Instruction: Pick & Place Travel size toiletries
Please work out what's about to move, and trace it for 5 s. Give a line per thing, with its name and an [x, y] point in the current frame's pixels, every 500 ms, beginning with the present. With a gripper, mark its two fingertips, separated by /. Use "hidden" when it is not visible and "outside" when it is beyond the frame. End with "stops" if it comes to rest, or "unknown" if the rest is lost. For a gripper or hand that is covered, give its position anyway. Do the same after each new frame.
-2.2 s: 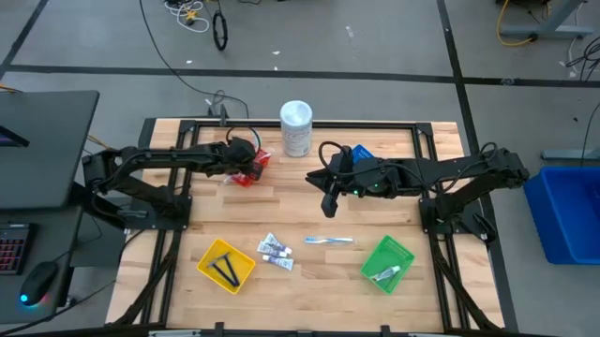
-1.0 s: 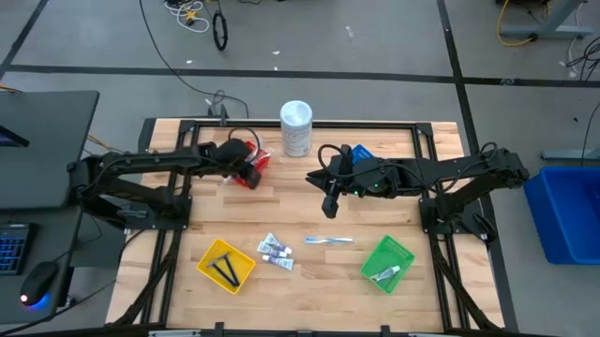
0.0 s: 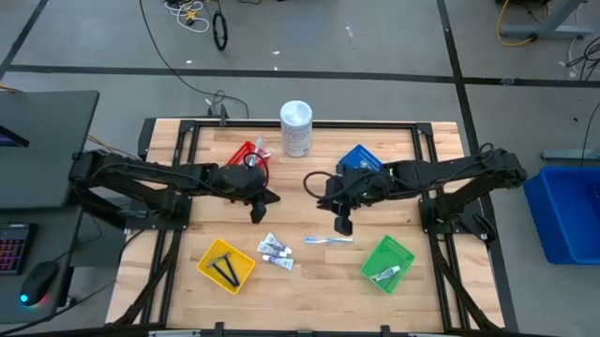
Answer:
robot's left gripper: [279, 199]/[280, 199] [281, 198]/[281, 198] [268, 189]/[268, 190] [261, 182]/[261, 182] stops
robot's right gripper: [318, 206]/[318, 202] [318, 217]/[318, 213] [335, 214]/[336, 211] [345, 236]/[344, 228] [344, 247]/[342, 233] [340, 245]/[337, 232] [339, 245]/[337, 232] [339, 247]/[336, 233] [337, 247]/[335, 237] [335, 244]/[335, 241] [323, 238]/[323, 236]

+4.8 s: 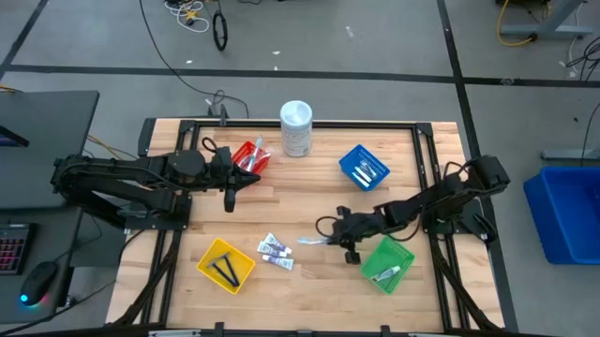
wrapped blue and white toothbrush: [322, 242] [317, 222] [311, 203] [309, 191] [309, 190] [309, 192] [311, 189] [312, 181] [313, 179] [313, 180] [312, 184]
robot's left gripper: [261, 177]/[261, 178] [261, 177]/[261, 178] [264, 174]/[264, 179] [283, 181]/[283, 195] [303, 183]/[303, 196] [303, 177]/[304, 187] [304, 182]/[304, 190] [304, 184]/[303, 193] [303, 175]/[304, 190] [309, 176]/[310, 190] [311, 175]/[312, 190]
robot's right gripper: [328, 244]/[328, 242] [317, 227]/[317, 224] [311, 208]/[312, 206] [312, 198]/[312, 196] [312, 197]/[313, 195] [312, 201]/[312, 199] [312, 198]/[313, 196] [314, 190]/[314, 187] [314, 188]/[315, 186] [314, 188]/[315, 186] [313, 193]/[314, 191]

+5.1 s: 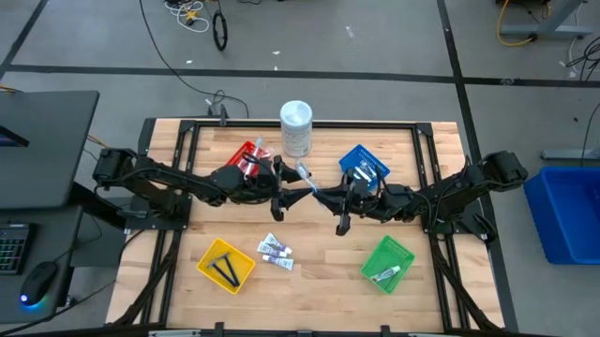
wrapped blue and white toothbrush: [311, 184] [310, 186] [310, 186] [310, 186] [311, 186] [309, 184] [299, 179] [283, 170] [251, 157] [239, 159] [243, 158]
robot's left gripper: [311, 175]/[312, 190] [312, 179]/[312, 189] [312, 181]/[312, 187] [312, 185]/[312, 186] [312, 185]/[312, 186] [312, 180]/[312, 182] [302, 174]/[302, 176] [287, 166]/[288, 168] [260, 155]/[261, 156] [247, 144]/[248, 145] [246, 151]/[247, 152]

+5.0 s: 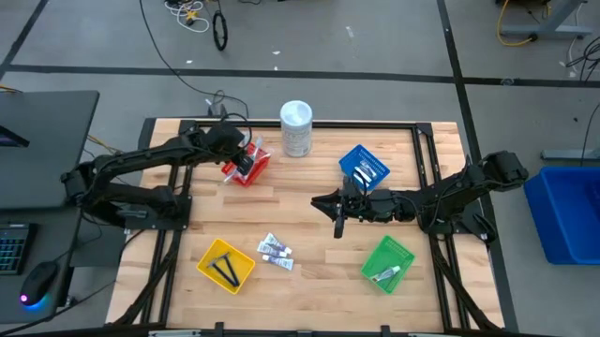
robot's left gripper: [246, 151]/[247, 152] [243, 149]/[248, 154] [244, 152]/[252, 158] [263, 171]/[265, 177] [272, 196]/[272, 197] [271, 206]/[271, 207] [269, 211]/[269, 212] [264, 208]/[264, 209] [261, 206]/[261, 206] [269, 215]/[269, 217] [276, 220]/[275, 224]
robot's right gripper: [311, 203]/[312, 199] [311, 201]/[312, 198] [311, 201]/[312, 198] [312, 203]/[312, 200] [312, 212]/[313, 209] [314, 217]/[314, 215] [311, 219]/[311, 218] [304, 216]/[304, 215] [305, 218]/[305, 217] [305, 217]/[305, 217] [324, 204]/[324, 204]

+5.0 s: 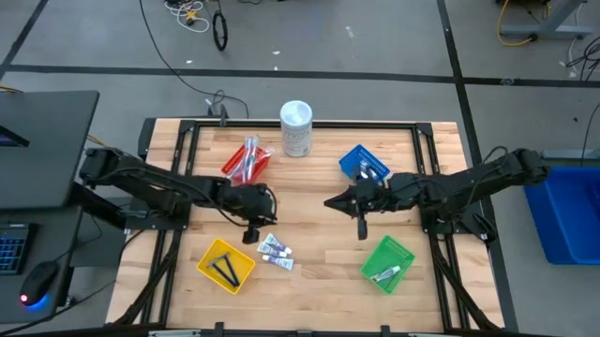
robot's left gripper: [276, 220]/[275, 224] [278, 223]/[274, 238] [281, 231]/[275, 246] [280, 235]/[275, 250] [279, 236]/[274, 250] [279, 235]/[274, 250] [279, 232]/[274, 247] [282, 235]/[278, 249] [280, 240]/[277, 250] stops

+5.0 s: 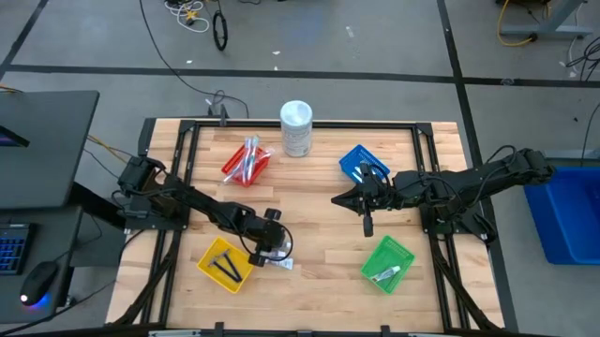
small toothpaste tube: [279, 243] [285, 238] [291, 233] [296, 228] [297, 222] [298, 216] [301, 212] [307, 210] [314, 209] stops
robot's left gripper: [280, 243]/[278, 247] [286, 237]/[284, 241] [296, 234]/[295, 239] [292, 228]/[291, 232] [281, 222]/[280, 226] [284, 215]/[283, 220] [303, 211]/[302, 215] [313, 212]/[312, 217] [314, 209]/[313, 214] stops
robot's right gripper: [331, 201]/[331, 200] [331, 201]/[331, 200] [332, 201]/[331, 200] [333, 199]/[333, 198] [335, 197]/[335, 196] [337, 195]/[337, 193] [346, 182]/[347, 175] [342, 193]/[344, 180] [329, 211]/[329, 197] [326, 213]/[327, 199] [320, 215]/[320, 205]

